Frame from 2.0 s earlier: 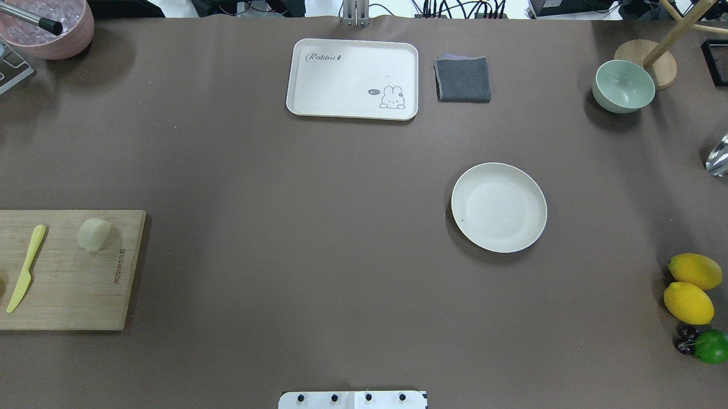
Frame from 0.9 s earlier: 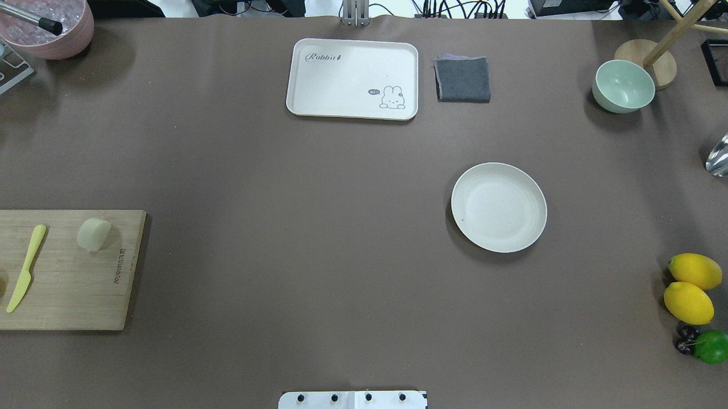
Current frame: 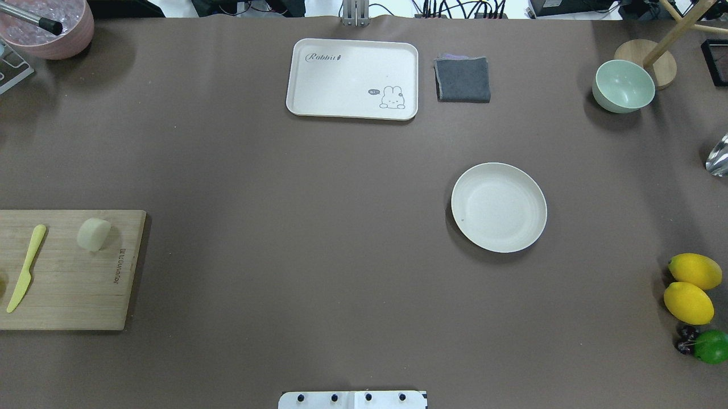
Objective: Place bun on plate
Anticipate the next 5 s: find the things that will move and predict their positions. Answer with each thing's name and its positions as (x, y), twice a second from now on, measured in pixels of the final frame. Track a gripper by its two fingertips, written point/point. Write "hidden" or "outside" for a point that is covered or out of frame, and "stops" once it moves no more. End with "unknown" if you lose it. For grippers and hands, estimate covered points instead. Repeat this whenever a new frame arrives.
round white plate: (499, 207) (499, 207) (499, 207) (499, 207) (499, 207) (499, 207) (499, 207) (499, 207) (500, 207) (499, 203) (475, 186)
robot's right gripper: outside outside outside outside (700, 144)/outside (619, 156)/(655, 150) (569, 178)/(603, 171) (537, 191)/(569, 185) (534, 193)/(558, 188) (538, 191)/(539, 191) (514, 176)/(516, 176)

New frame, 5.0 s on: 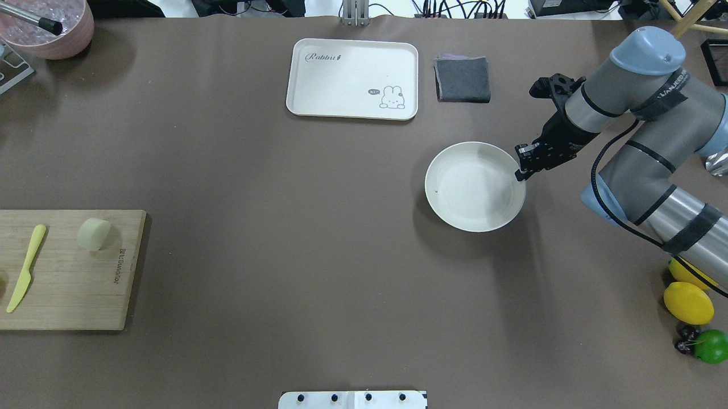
round white plate: (475, 186) (415, 189) (384, 214) (362, 240) (353, 250) (348, 255) stops
pale steamed bun: (94, 234) (94, 234) (94, 234) (94, 234) (94, 234) (94, 234) (95, 233) (97, 228) (176, 203) (292, 219) (341, 241)
robot's left gripper: outside (36, 164)/(81, 164) (74, 198)/(117, 203) (79, 216)/(120, 223) (76, 222)/(115, 230) (76, 226)/(110, 233) (80, 231)/(101, 235) (100, 222)/(110, 224) (173, 187)/(185, 188) (288, 213)/(300, 212) (342, 241)/(355, 241)
robot's right gripper: (514, 176)/(516, 176) (460, 183)/(462, 183) (424, 217)/(426, 217) (410, 234)/(412, 234) (397, 245)/(399, 244) (387, 245)/(398, 245) (377, 222)/(413, 223) (410, 172)/(450, 178) (494, 133)/(531, 139) (551, 119)/(587, 124) (570, 119)/(606, 123)

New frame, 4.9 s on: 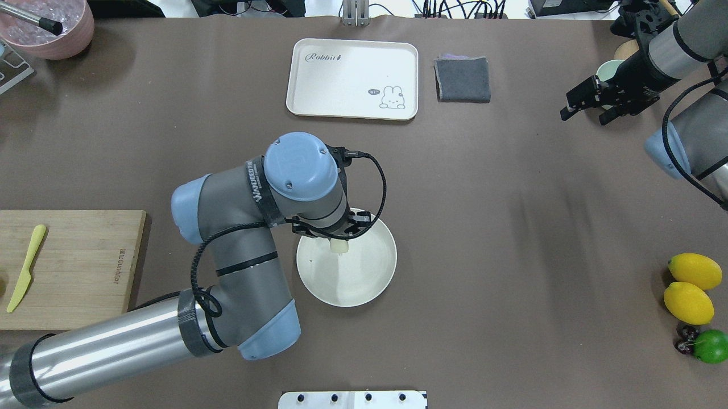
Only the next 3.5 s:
pale steamed bun: (339, 239) (347, 246) stops
robot's left gripper: (334, 236)/(347, 235) (344, 248)/(358, 248) (329, 240)/(360, 239) (248, 189)/(294, 193) (93, 128)/(138, 142) outside outside outside
robot's right gripper: (564, 118)/(601, 122) (574, 123)/(610, 126) (576, 123)/(612, 126) (594, 113)/(631, 116) (680, 98)/(720, 95) outside outside outside

